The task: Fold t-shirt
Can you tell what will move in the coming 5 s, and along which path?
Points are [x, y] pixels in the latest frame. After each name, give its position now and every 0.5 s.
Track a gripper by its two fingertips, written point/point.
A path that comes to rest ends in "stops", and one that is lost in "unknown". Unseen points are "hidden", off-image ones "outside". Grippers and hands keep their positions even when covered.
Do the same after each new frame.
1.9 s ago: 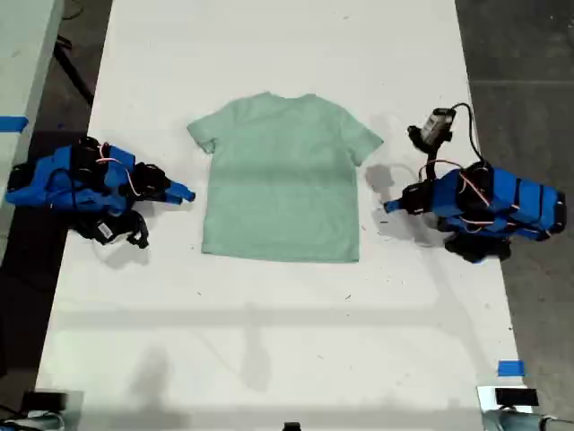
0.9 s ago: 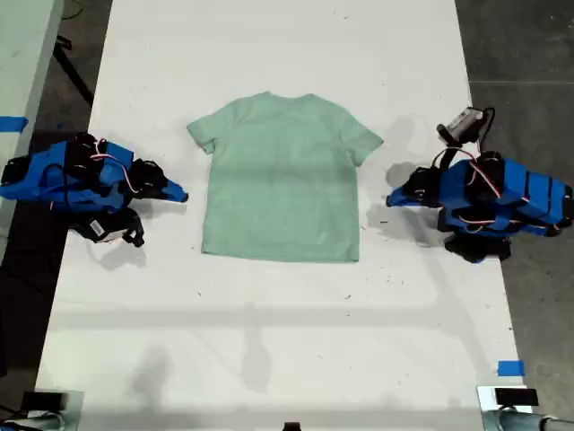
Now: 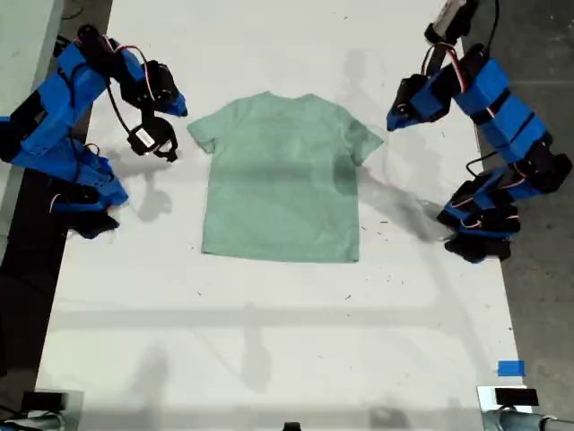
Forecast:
robot's left gripper: [183, 113]/[183, 113] [181, 108]/[202, 105] [189, 112]/[213, 109] [192, 114]/[216, 112] [190, 118]/[214, 116] [189, 121]/[213, 119] [188, 124]/[212, 122] [189, 122]/[214, 120] [193, 123]/[216, 121] [206, 125]/[221, 124] [205, 110]/[207, 110]
robot's right gripper: [393, 125]/[392, 125] [404, 114]/[385, 109] [415, 126]/[394, 123] [395, 141]/[373, 139] [388, 143]/[387, 143] [364, 118]/[362, 118] [308, 145]/[307, 145] [317, 134]/[299, 131] [342, 133]/[327, 132] [349, 143]/[338, 142] [356, 148]/[345, 147]

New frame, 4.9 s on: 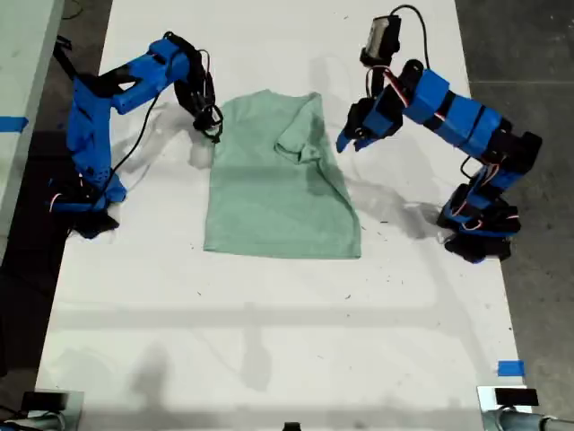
mint green t-shirt: [277, 177] [264, 168] [268, 171] [268, 171] [268, 171] [268, 171] [275, 172] [277, 173] [273, 175] stops
robot's left gripper: [205, 119]/[207, 119] [215, 96]/[215, 96] [263, 99]/[263, 99] [271, 104]/[289, 101] [236, 130]/[256, 135] [210, 174]/[227, 179] [211, 175]/[227, 180] [213, 177]/[228, 181] [213, 177]/[228, 182] [209, 183]/[225, 188] [203, 214]/[220, 219]
robot's right gripper: [356, 147]/[344, 146] [363, 150]/[353, 149] [369, 157]/[358, 155] [377, 176]/[367, 174] [375, 195]/[359, 194] [351, 217]/[330, 221] [345, 223]/[340, 225] [348, 216]/[347, 217] [306, 232]/[305, 233] [311, 232]/[288, 241] [328, 198]/[307, 203]

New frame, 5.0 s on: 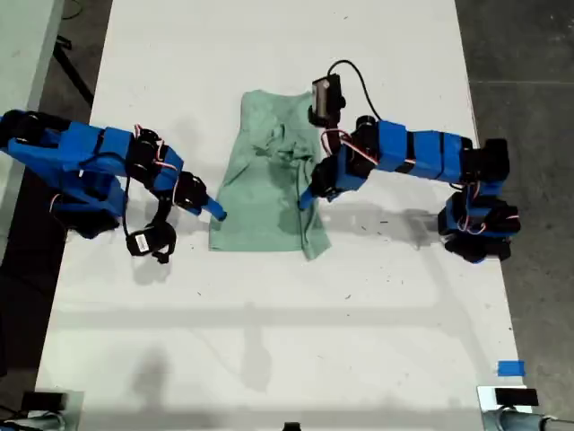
robot's left gripper: [203, 214]/[220, 219] [208, 226]/[225, 230] [210, 225]/[211, 226] [198, 195]/[199, 195] [254, 229]/[254, 230] [255, 225]/[276, 236] [182, 184]/[202, 189] [208, 230]/[227, 237] [225, 253]/[244, 263] [227, 251]/[240, 257] [231, 249]/[231, 249]
robot's right gripper: [328, 198]/[307, 203] [332, 197]/[314, 201] [333, 198]/[317, 202] [335, 197]/[320, 201] [343, 198]/[327, 201] [348, 198]/[334, 201] [371, 195]/[362, 196] [344, 219]/[322, 225] [326, 238]/[305, 245] [313, 247]/[310, 248] [312, 248]/[311, 249]

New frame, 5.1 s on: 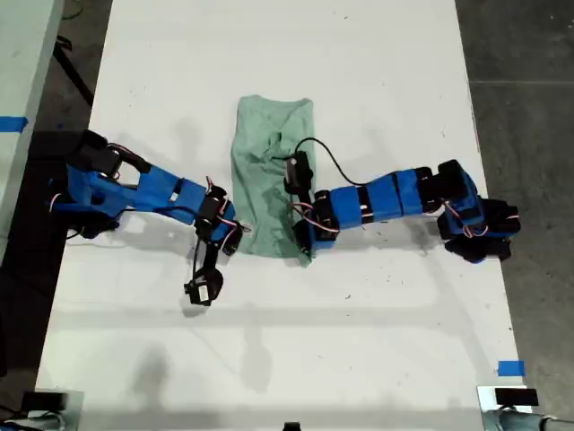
mint green t-shirt: [274, 180] [274, 180] [274, 180] [274, 180] [274, 180] [271, 198] [271, 189] [271, 171] [269, 153] [267, 145] [267, 145]
robot's left gripper: [231, 249]/[231, 249] [220, 242]/[220, 242] [225, 234]/[247, 244] [236, 245]/[251, 252] [239, 246]/[241, 246] [234, 273]/[235, 273] [229, 278]/[230, 278] [249, 195]/[250, 196] [242, 136]/[243, 137] [238, 121]/[259, 123] [210, 116]/[224, 115]
robot's right gripper: [312, 249]/[311, 249] [312, 249]/[311, 249] [312, 249]/[311, 249] [312, 249]/[311, 249] [313, 249]/[311, 250] [319, 268]/[317, 269] [312, 265]/[310, 266] [292, 191]/[290, 191] [285, 135]/[284, 135] [294, 122]/[276, 118] [332, 112]/[319, 110]

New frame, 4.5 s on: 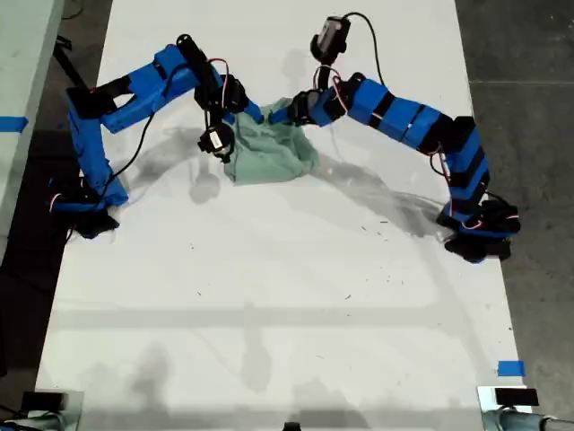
mint green t-shirt: [267, 145] [267, 145] [267, 145] [267, 145] [267, 145] [266, 139] [266, 131] [267, 123] [267, 117] stops
robot's left gripper: [238, 121]/[259, 123] [210, 116]/[224, 115] [189, 188]/[189, 188] [186, 195]/[186, 195] [186, 193]/[186, 193] [186, 193]/[186, 193] [186, 193]/[186, 193] [186, 194]/[190, 193] [183, 202]/[186, 202] stops
robot's right gripper: [294, 122]/[276, 118] [332, 112]/[319, 110] [377, 183]/[377, 183] [311, 165]/[311, 165] [265, 151]/[265, 151] [268, 142]/[268, 142] [279, 107]/[279, 107] [277, 106]/[276, 106] [361, 178]/[361, 177] [388, 216]/[388, 216] [387, 213]/[387, 213]

